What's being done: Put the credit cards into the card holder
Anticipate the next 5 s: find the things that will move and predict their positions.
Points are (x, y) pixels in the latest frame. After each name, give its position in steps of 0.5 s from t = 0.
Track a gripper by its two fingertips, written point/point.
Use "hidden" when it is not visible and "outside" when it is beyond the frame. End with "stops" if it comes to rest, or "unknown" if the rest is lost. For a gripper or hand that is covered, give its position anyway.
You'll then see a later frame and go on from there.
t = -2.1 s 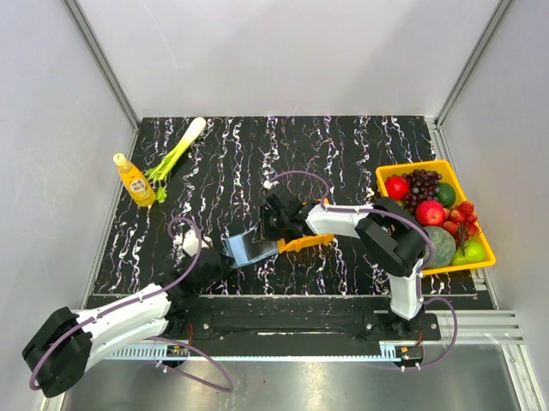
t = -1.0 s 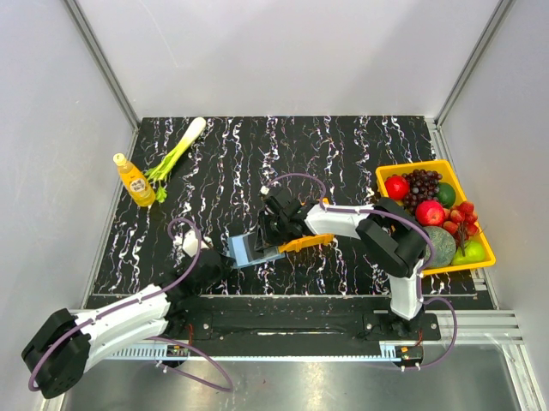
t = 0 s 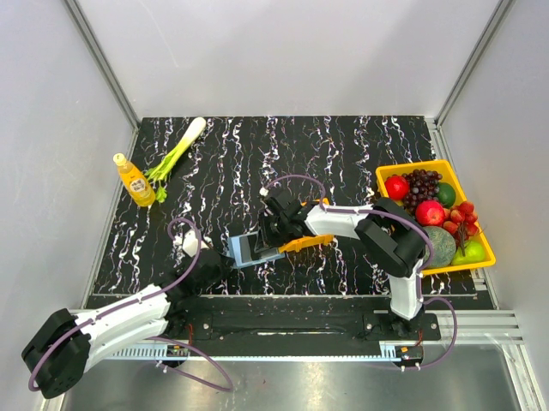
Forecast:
blue card holder: (254, 248) (254, 248) (252, 248) (252, 247) (252, 247) (252, 247) (252, 247) (251, 247) (252, 245) (254, 241) (266, 238)
black credit card: (250, 247) (246, 248) (242, 248) (241, 248) (241, 249) (241, 249) (241, 249) (240, 250) (240, 246) (240, 241) hidden
small orange bin: (305, 225) (305, 225) (305, 225) (305, 225) (304, 225) (303, 226) (303, 226) (304, 225) (313, 223) (324, 218) (324, 218)
left gripper: (232, 258)/(234, 262) (232, 258)/(234, 262) (232, 258)/(233, 262) (232, 258)/(233, 262) (231, 258)/(233, 263) (231, 258)/(232, 263) (230, 258)/(232, 263) (229, 258)/(231, 264) (231, 251)/(234, 258) (235, 238)/(238, 247) (257, 229)/(261, 246)
right gripper: (255, 249)/(258, 252) (252, 251)/(255, 253) (249, 250)/(253, 253) (247, 250)/(251, 253) (256, 237)/(259, 240) (256, 240)/(259, 243) (258, 241)/(262, 244) (267, 233)/(271, 236) (275, 233)/(278, 237) (282, 233)/(285, 238) (279, 233)/(283, 238)

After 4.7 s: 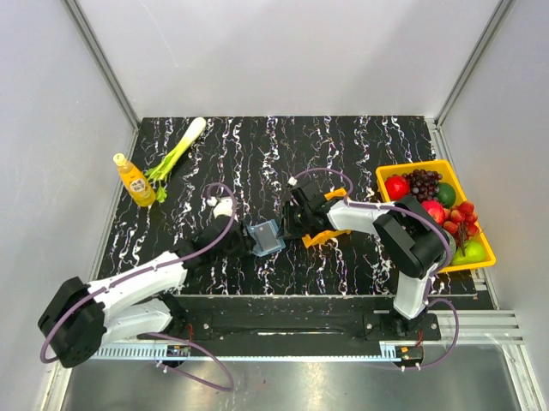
left gripper: (249, 233)/(254, 246) (262, 226)/(266, 246) (267, 225)/(270, 245) (260, 226)/(264, 243) (251, 228)/(255, 242) (245, 229)/(250, 240) (249, 226)/(254, 235) (254, 224)/(259, 233) (257, 227)/(261, 235) stops
right gripper: (280, 233)/(283, 238) (278, 233)/(282, 238) (276, 230)/(281, 237) (274, 230)/(277, 237) (271, 231)/(274, 237) (270, 231)/(272, 236) (271, 227)/(274, 233) (271, 225)/(276, 231) (270, 231)/(279, 236) (272, 236)/(282, 242) (273, 238)/(280, 243)

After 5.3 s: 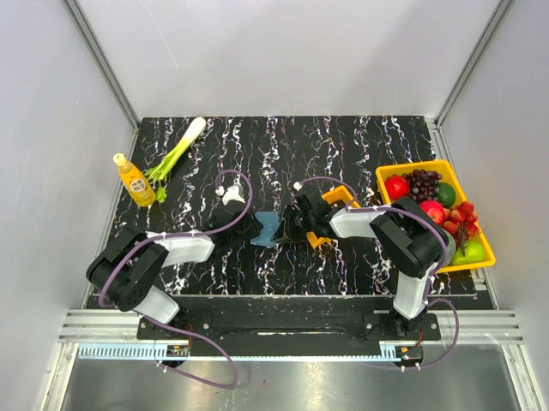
blue card holder: (266, 229) (265, 229) (265, 230) (263, 230) (262, 230) (254, 234) (253, 234) (253, 233) (251, 228) (247, 219) (242, 218)
left gripper: (261, 223)/(261, 231) (264, 225)/(262, 237) (257, 230)/(258, 240) (253, 232)/(255, 239) (249, 233)/(251, 239) (241, 236)/(244, 245) (241, 236)/(244, 245) (241, 236)/(244, 244) (240, 229)/(243, 237) (239, 221)/(241, 228) (252, 216)/(253, 225)
right gripper: (272, 238)/(279, 242) (273, 238)/(278, 242) (274, 237)/(279, 241) (276, 234)/(280, 239) (278, 232)/(281, 236) (274, 235)/(278, 240) (269, 238)/(273, 242) (264, 240)/(268, 244) (261, 234)/(265, 238) (262, 223)/(266, 228) (271, 220)/(274, 226)

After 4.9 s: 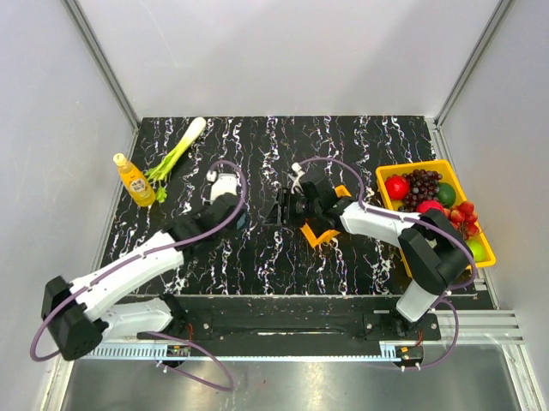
blue card holder: (237, 216) (262, 226) hidden hidden (263, 242) (271, 247) (277, 251) stops
left gripper: (240, 214)/(242, 223) (299, 226)/(299, 236) (304, 231)/(304, 242) (293, 234)/(293, 244) (250, 231)/(251, 242) (233, 230)/(234, 242) (237, 230)/(239, 243) (242, 225)/(245, 246) (256, 224)/(259, 247) (262, 231)/(265, 252) (270, 233)/(268, 255)
right gripper: (264, 221)/(268, 226) (297, 215)/(301, 228) (302, 217)/(306, 230) (298, 221)/(302, 233) (269, 230)/(276, 234) (260, 240)/(269, 239) (266, 242)/(275, 242) (281, 239)/(287, 243) (292, 241)/(297, 246) (283, 243)/(290, 247) (281, 244)/(290, 248)

